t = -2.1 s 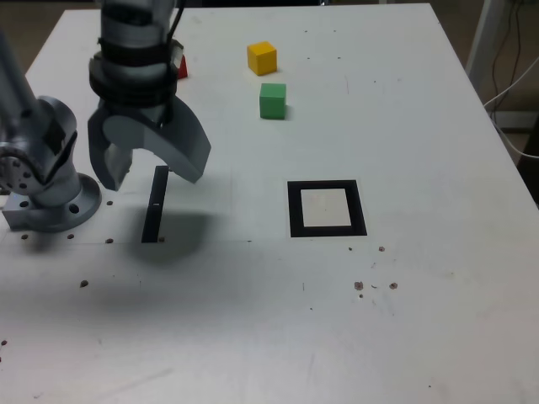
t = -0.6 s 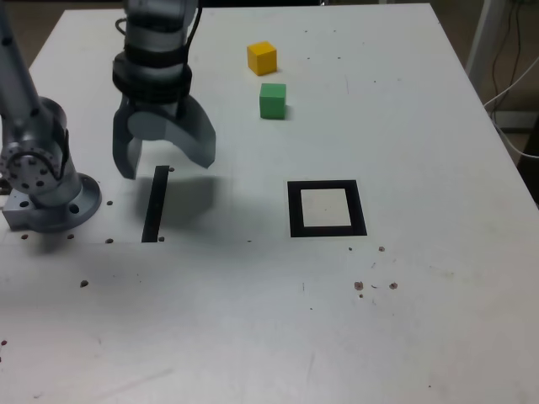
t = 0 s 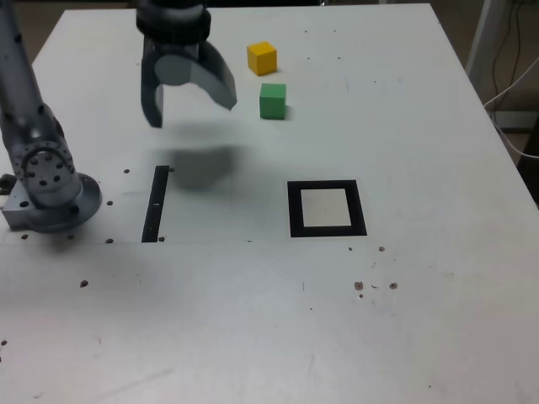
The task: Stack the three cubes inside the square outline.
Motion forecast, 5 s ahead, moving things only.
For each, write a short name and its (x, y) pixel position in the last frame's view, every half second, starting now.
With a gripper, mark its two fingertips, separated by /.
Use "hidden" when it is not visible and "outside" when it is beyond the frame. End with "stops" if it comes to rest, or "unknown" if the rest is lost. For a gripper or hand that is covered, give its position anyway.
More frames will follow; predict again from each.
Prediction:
red cube: hidden (172, 65) (172, 65) (172, 65) (172, 64) (173, 64) (174, 63) (177, 62) (189, 54) (221, 48) (252, 67)
gripper: (228, 126)/(160, 119) (231, 96)/(168, 92) (227, 70)/(168, 69) (207, 62)/(153, 62) (200, 67)/(149, 67) (199, 74)/(157, 74) (178, 73)/(162, 73) (177, 74)/(161, 74) (189, 66)/(172, 66) (231, 60)/(211, 60) (265, 81)/(243, 79)

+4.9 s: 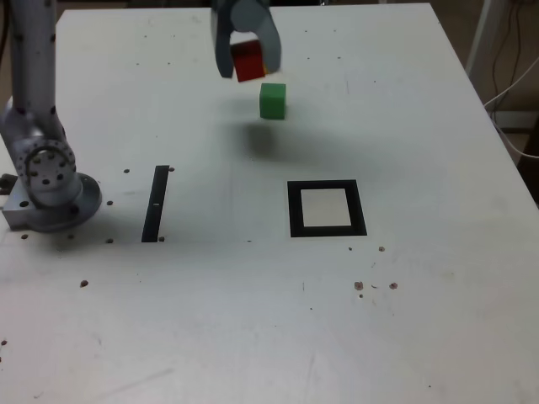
red cube: (248, 61) (270, 92) (299, 135) (315, 168) (320, 188) (322, 198) (323, 203) stops
gripper: (258, 75)/(237, 74) (282, 105)/(259, 103) (311, 151)/(287, 148) (327, 181)/(304, 177) (328, 204)/(305, 199) (369, 221)/(303, 206) (365, 223)/(296, 206) (340, 155)/(268, 144) (322, 113)/(254, 107) (303, 83)/(241, 80) (292, 59)/(235, 58)

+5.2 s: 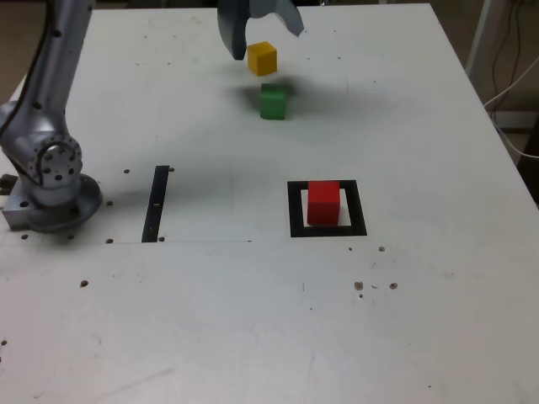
yellow cube: (262, 58) (262, 58) (262, 58) (263, 59) (263, 60) (264, 50) (270, 37) (285, 52) (300, 88) (311, 126) (320, 163)
gripper: (292, 53)/(239, 51) (288, 50)/(240, 49) (289, 66)/(246, 64) (265, 69)/(250, 68) (265, 70)/(252, 69) (268, 62)/(254, 61) (272, 50)/(256, 49) (288, 63)/(270, 60) (307, 105)/(287, 101) (316, 148)/(295, 144) (324, 180)/(302, 174)

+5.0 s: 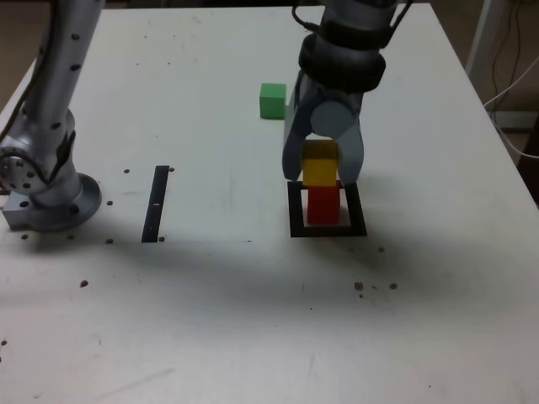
yellow cube: (320, 163) (322, 170) (324, 177) stops
gripper: (324, 180)/(302, 174) (331, 192)/(309, 187) (372, 207)/(300, 188) (373, 198)/(300, 180) (338, 152)/(266, 138) (290, 116)/(227, 101) (295, 101)/(236, 84) (302, 106)/(250, 88) (284, 114)/(256, 103) (279, 114)/(264, 108) (280, 107)/(265, 101)

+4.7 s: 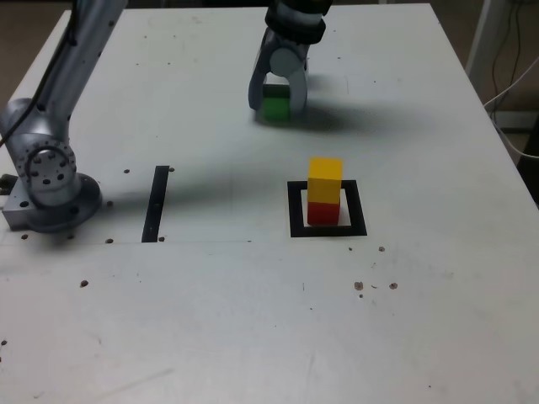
green cube: (276, 102) (280, 91) (287, 85) (292, 94) (298, 116) (313, 135) (321, 148) (322, 154) stops
gripper: (280, 113)/(264, 107) (286, 101)/(269, 96) (292, 97)/(274, 91) (300, 110)/(280, 105) (305, 132)/(284, 127) (321, 152)/(299, 146) (326, 164)/(305, 158) (376, 180)/(302, 156) (377, 179)/(301, 154) (361, 127)/(280, 108) (272, 123)/(194, 102)

